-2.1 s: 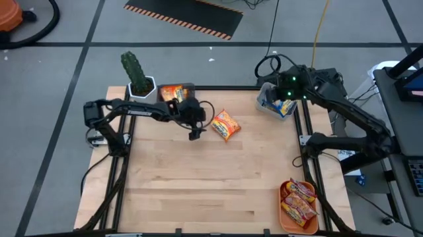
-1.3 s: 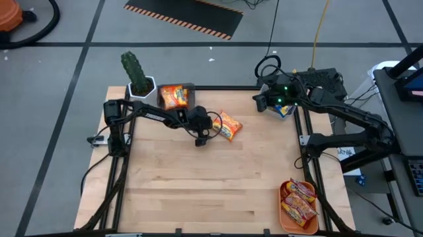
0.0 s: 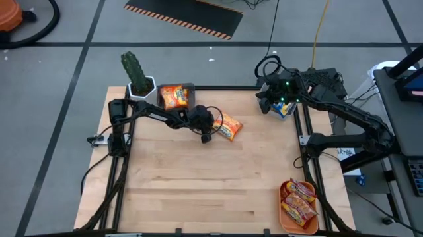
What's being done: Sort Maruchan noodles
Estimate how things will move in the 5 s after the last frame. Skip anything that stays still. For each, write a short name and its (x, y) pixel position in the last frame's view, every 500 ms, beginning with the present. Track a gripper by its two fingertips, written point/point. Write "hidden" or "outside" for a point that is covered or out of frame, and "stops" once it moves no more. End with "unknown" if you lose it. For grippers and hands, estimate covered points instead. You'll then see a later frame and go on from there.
orange Maruchan noodle packet: (227, 126) (224, 124) (218, 115) (207, 95) (192, 82) (183, 78) (179, 84) (178, 90) stops
robot's left gripper: (214, 126)/(214, 128) (216, 120)/(216, 120) (212, 110)/(212, 110) (202, 89)/(202, 89) (185, 79)/(185, 79) (174, 76)/(174, 76) (169, 82)/(169, 82) (168, 90)/(168, 90) (163, 99)/(166, 99) (165, 101)/(168, 102) (158, 97)/(165, 98)
robot's right gripper: (256, 95)/(256, 95) (256, 95)/(256, 95) (255, 93)/(255, 93) (255, 93)/(255, 93) (253, 87)/(253, 87) (253, 81)/(253, 81) (253, 81)/(253, 81) (252, 81)/(252, 81) (252, 81)/(252, 81) (250, 85)/(250, 85) (249, 87)/(249, 87)

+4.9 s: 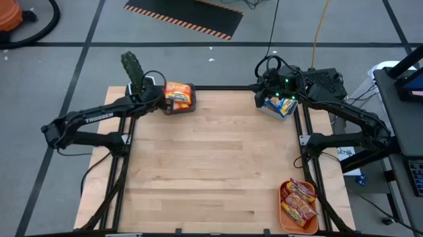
robot's left gripper: (160, 98)/(165, 98) (166, 92)/(173, 96) (167, 90)/(169, 92) (171, 97)/(173, 100) (165, 107)/(165, 107) (167, 119)/(167, 120) (164, 122)/(164, 123) (173, 131)/(173, 131) (175, 135)/(175, 135) (174, 138)/(174, 138) (174, 139)/(174, 139)
robot's right gripper: (249, 86)/(249, 86) (249, 87)/(249, 87) (245, 87)/(245, 87) (238, 96)/(238, 96) (236, 106)/(236, 106) (235, 115)/(235, 115) (236, 120)/(236, 120) (247, 129)/(247, 129) (251, 133)/(251, 133) (255, 133)/(255, 133) (259, 132)/(259, 132)

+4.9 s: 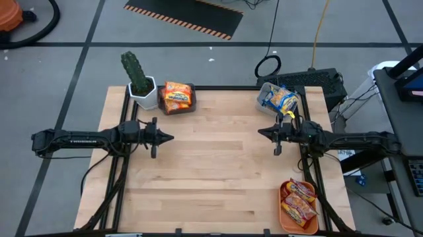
robot's left gripper: (174, 138)/(174, 138) (172, 136)/(172, 136) (169, 134)/(169, 134) (169, 134)/(169, 134) (169, 134)/(169, 134) (168, 137)/(168, 137) stops
robot's right gripper: (258, 132)/(258, 132) (263, 127)/(263, 127) (267, 127)/(267, 127) (264, 136)/(264, 136) stops

